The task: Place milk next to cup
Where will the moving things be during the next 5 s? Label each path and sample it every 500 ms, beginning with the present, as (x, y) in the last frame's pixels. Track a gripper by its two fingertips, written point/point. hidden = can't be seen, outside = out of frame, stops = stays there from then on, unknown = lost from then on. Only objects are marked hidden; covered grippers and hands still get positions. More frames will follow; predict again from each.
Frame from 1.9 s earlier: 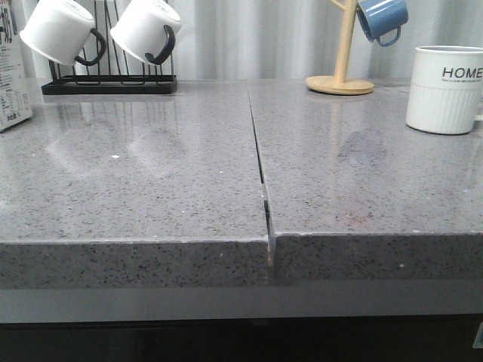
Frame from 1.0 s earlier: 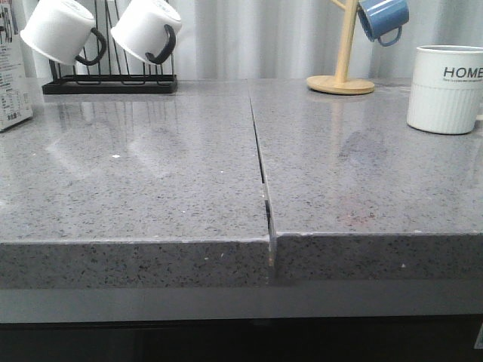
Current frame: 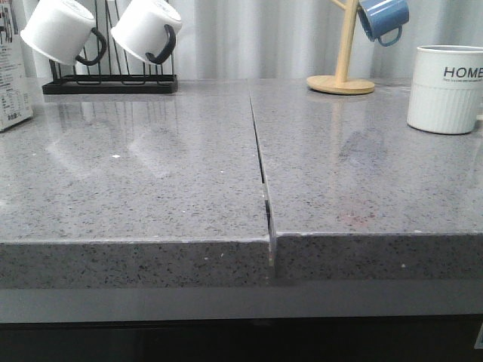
white ribbed HOME mug: (448, 90) (448, 90) (448, 90) (448, 90) (448, 90) (445, 77) (412, 71) (332, 78) (267, 85) (265, 95) (263, 104)
robot's right gripper: outside outside outside outside outside outside (460, 37)/(463, 37) (346, 50)/(348, 50) (297, 85)/(299, 85) (291, 98)/(299, 97) (288, 103)/(305, 101)

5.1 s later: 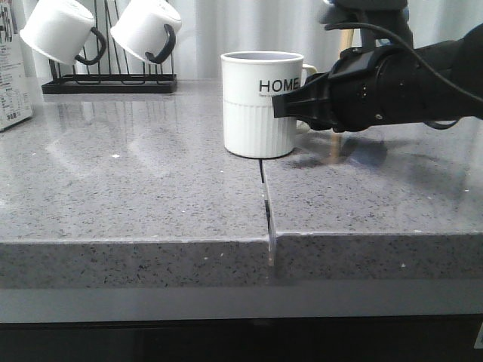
robot's right gripper: (290, 108)/(308, 106) (311, 91)/(330, 89) (369, 59)/(369, 59) (465, 2)/(465, 2) outside outside outside stops

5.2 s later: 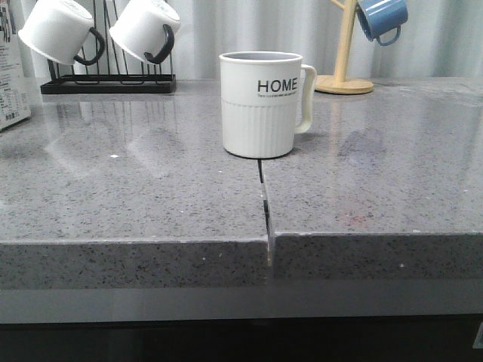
blue and white milk carton: (8, 64) (8, 64) (8, 64) (6, 63) (19, 49) (43, 26) (130, 44) (166, 61) (177, 67) stops
robot's left gripper: outside/(11, 72) outside/(20, 72) outside/(35, 71) outside/(39, 76) (1, 69)/(40, 69) (69, 27)/(106, 26) (169, 51)/(203, 48) (211, 72)/(244, 70) (201, 73)/(256, 69) (197, 75)/(253, 71) (107, 53)/(134, 52)

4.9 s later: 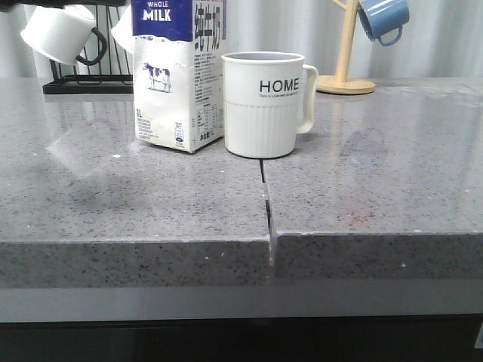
robot's left gripper: (128, 59)/(171, 56) outside outside outside outside outside stops

